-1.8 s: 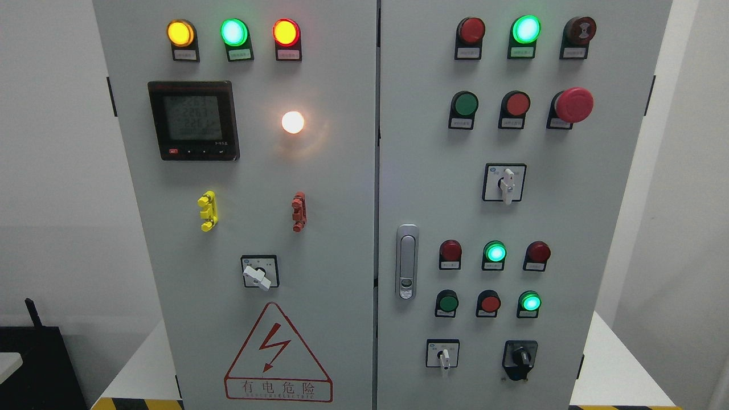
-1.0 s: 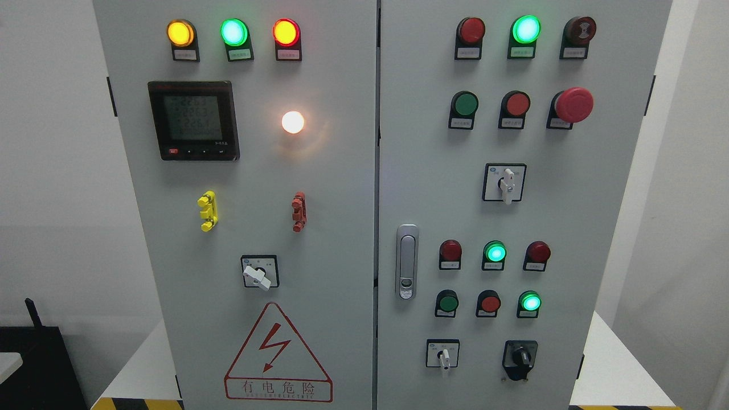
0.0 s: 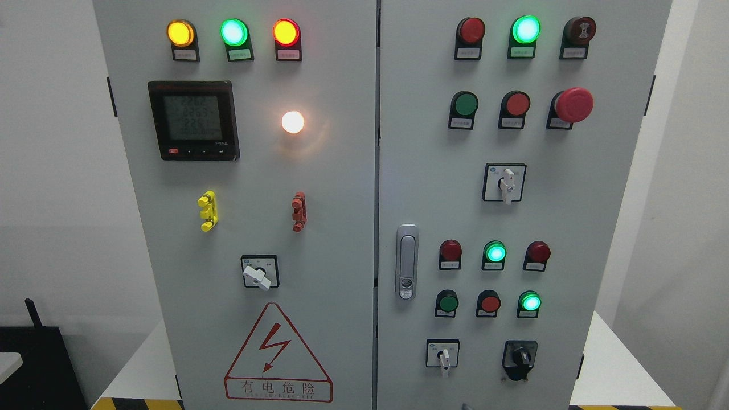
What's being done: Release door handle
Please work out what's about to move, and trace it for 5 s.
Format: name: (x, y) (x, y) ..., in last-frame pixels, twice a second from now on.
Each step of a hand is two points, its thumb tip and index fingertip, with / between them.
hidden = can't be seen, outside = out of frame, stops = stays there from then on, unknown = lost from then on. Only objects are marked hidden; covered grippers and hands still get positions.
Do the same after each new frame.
five-fingered robot hand: outside outside (395, 402)/(426, 333) (389, 383)/(416, 315) (381, 365)/(405, 299) (379, 357)/(403, 294) (379, 355)/(403, 293) stops

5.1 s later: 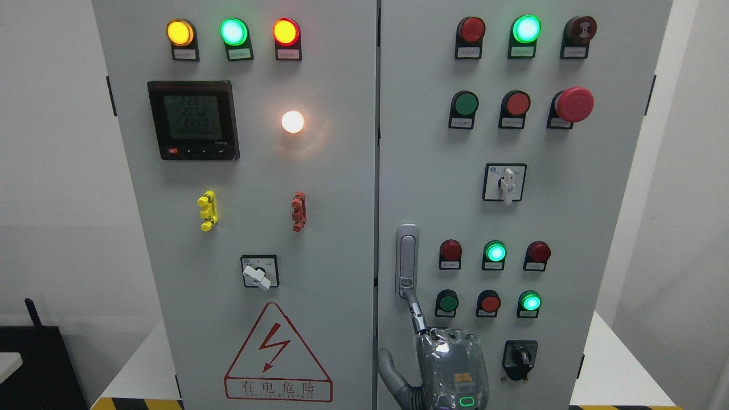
five-fingered robot hand: (384, 352)/(407, 289) (383, 353)/(407, 292) (382, 353)/(407, 292) (382, 353)/(407, 291) (383, 352)/(408, 289) (385, 351)/(410, 293) (391, 348)/(413, 318) (395, 342)/(419, 339) (392, 327)/(426, 343) (391, 308)/(428, 330) (388, 293)/(426, 314)

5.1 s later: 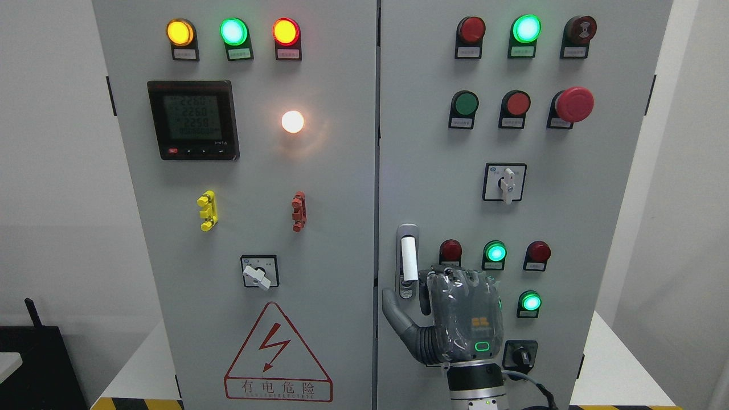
silver door handle lever: (409, 259) (409, 259) (409, 259) (409, 259) (411, 259) (415, 257) (417, 256) (418, 256) (419, 255) stops
five-fingered robot hand: (387, 290)/(426, 311) (390, 284)/(426, 304) (395, 281)/(429, 305) (400, 279)/(433, 305) (403, 278)/(435, 305) (408, 276)/(439, 305) (415, 276)/(445, 307) (419, 275)/(447, 306) (424, 273)/(451, 303) (429, 269)/(455, 297) (433, 265)/(461, 294)

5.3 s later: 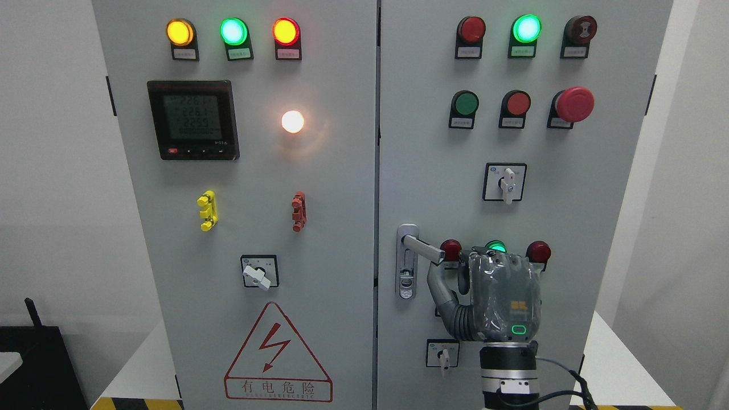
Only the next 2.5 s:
five-fingered robot hand: (436, 263)/(464, 292) (438, 261)/(465, 291) (443, 278)/(467, 307) (456, 310)/(474, 319) (474, 312)/(499, 277) (482, 309)/(522, 253)

